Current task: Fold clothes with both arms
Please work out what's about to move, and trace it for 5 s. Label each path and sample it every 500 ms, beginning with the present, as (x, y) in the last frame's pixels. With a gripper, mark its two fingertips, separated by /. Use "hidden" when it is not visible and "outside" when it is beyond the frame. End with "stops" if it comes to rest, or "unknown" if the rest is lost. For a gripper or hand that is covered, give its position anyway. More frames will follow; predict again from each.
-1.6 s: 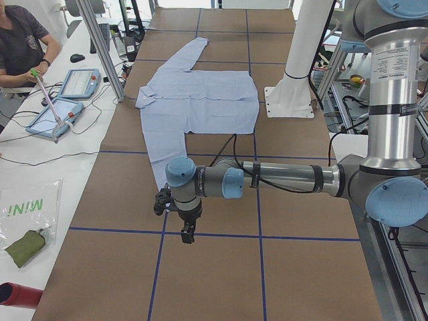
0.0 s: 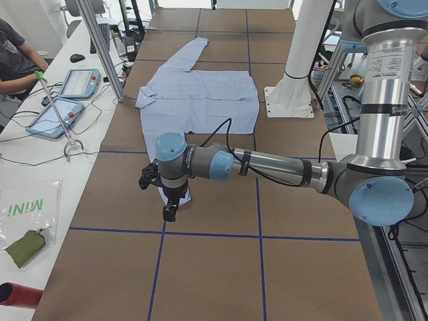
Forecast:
robot's left gripper: (168, 213)/(179, 193) (164, 210)/(177, 190) (164, 213)/(177, 193) (163, 211)/(175, 192) (161, 210)/(174, 191) stops
robot's right gripper: (214, 15)/(212, 10) (210, 32)/(210, 26) (207, 37)/(208, 32) (206, 39)/(206, 35) (207, 40)/(207, 36) (207, 40)/(207, 38) (207, 40)/(208, 39) (207, 39)/(207, 39) (202, 35)/(202, 35) (191, 35)/(191, 35) (182, 45)/(182, 45)

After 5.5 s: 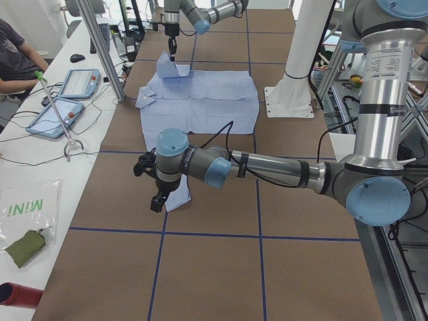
robot's left gripper: (159, 209)/(172, 190) (159, 210)/(172, 191) (159, 210)/(172, 191) (159, 211)/(172, 192) (159, 211)/(172, 192) (158, 211)/(171, 192) (155, 212)/(167, 193) (158, 214)/(165, 193) (170, 209)/(170, 188) (177, 206)/(174, 188) (179, 206)/(176, 193)
robot's right gripper: (173, 61)/(173, 61) (172, 69)/(172, 69) (176, 78)/(176, 78) (179, 84)/(179, 84) (180, 89)/(180, 89) (182, 101)/(180, 99) (183, 103)/(180, 96) (185, 90)/(184, 81) (184, 68)/(185, 60) (187, 56)/(187, 48) (187, 52)/(187, 45)

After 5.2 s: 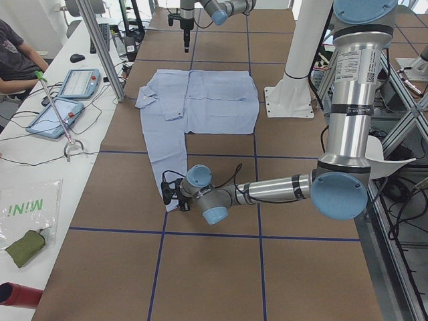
light blue shirt: (190, 116) (190, 116) (190, 116) (190, 115) (190, 113) (192, 109) (195, 104) (197, 100) stops
robot's left gripper: (179, 205)/(177, 195) (179, 205)/(177, 196) (179, 203)/(178, 199) (179, 198)/(178, 198) (174, 172)/(174, 172) (164, 124)/(164, 124) (165, 85)/(164, 84) (163, 55)/(163, 54) (171, 53)/(171, 53) (175, 66)/(175, 66) (187, 70)/(187, 70)
robot's right gripper: (187, 52)/(187, 45) (187, 52)/(187, 45) (187, 52)/(187, 45) (187, 52)/(187, 45) (192, 48)/(191, 41) (197, 40)/(194, 33) (202, 30)/(199, 23) (205, 26)/(202, 19) stops

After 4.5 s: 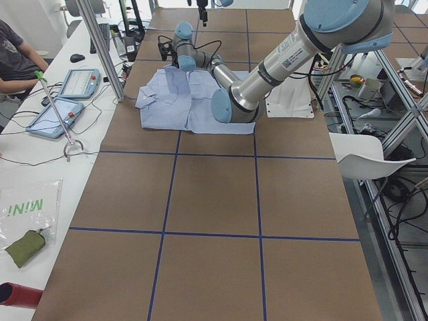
robot's left gripper: (175, 66)/(175, 66) (187, 70)/(187, 70) (192, 70)/(189, 58) (196, 79)/(193, 66) (201, 95)/(201, 81) (206, 107)/(206, 92) stops
robot's right gripper: (205, 26)/(202, 19) (205, 26)/(202, 20) (205, 26)/(202, 20) (206, 30)/(205, 25) (219, 47)/(219, 41) (235, 65)/(236, 58) (243, 70)/(243, 63) (245, 74)/(244, 67) (246, 74)/(246, 68) stops

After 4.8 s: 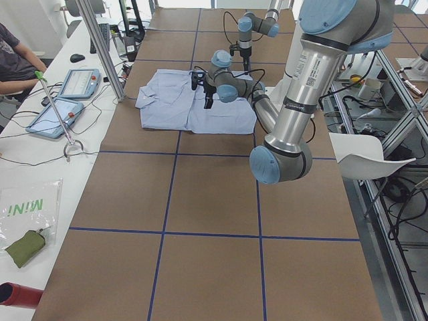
robot's left gripper: (205, 108)/(205, 94) (205, 108)/(205, 94) (205, 108)/(205, 94) (205, 109)/(204, 95) (204, 109)/(204, 95) (212, 117)/(210, 103) (239, 128)/(235, 115) (251, 133)/(246, 121) (253, 133)/(248, 122) (254, 134)/(249, 123) (254, 134)/(250, 125)
robot's right gripper: (247, 74)/(246, 69) (246, 74)/(246, 70) (247, 74)/(246, 70) (247, 73)/(247, 72) (246, 71)/(246, 71) (244, 68)/(244, 68) (243, 65)/(243, 65) stops

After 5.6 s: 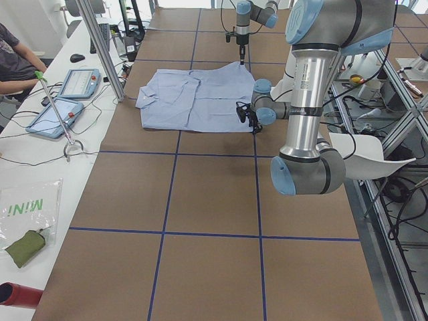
light blue shirt: (200, 100) (200, 99) (200, 99) (201, 98) (202, 97) (203, 97) (203, 97) (205, 96) (210, 95) (215, 95) (218, 94)
robot's left gripper: (254, 133)/(251, 127) (252, 129)/(252, 129) (252, 125)/(252, 125) (256, 117)/(256, 117) (259, 118)/(259, 117) (259, 120)/(259, 120) (259, 117)/(259, 117) (262, 112)/(262, 112) (270, 104)/(270, 104) (279, 100)/(279, 100) (271, 100)/(271, 99)
robot's right gripper: (242, 64)/(242, 64) (242, 64)/(242, 64) (241, 63)/(241, 63) (237, 57)/(237, 57) (239, 53)/(239, 53) (239, 54)/(239, 54) (239, 54)/(239, 54) (241, 51)/(241, 50) (251, 45)/(251, 45) (255, 42)/(255, 42) (245, 43)/(245, 43)

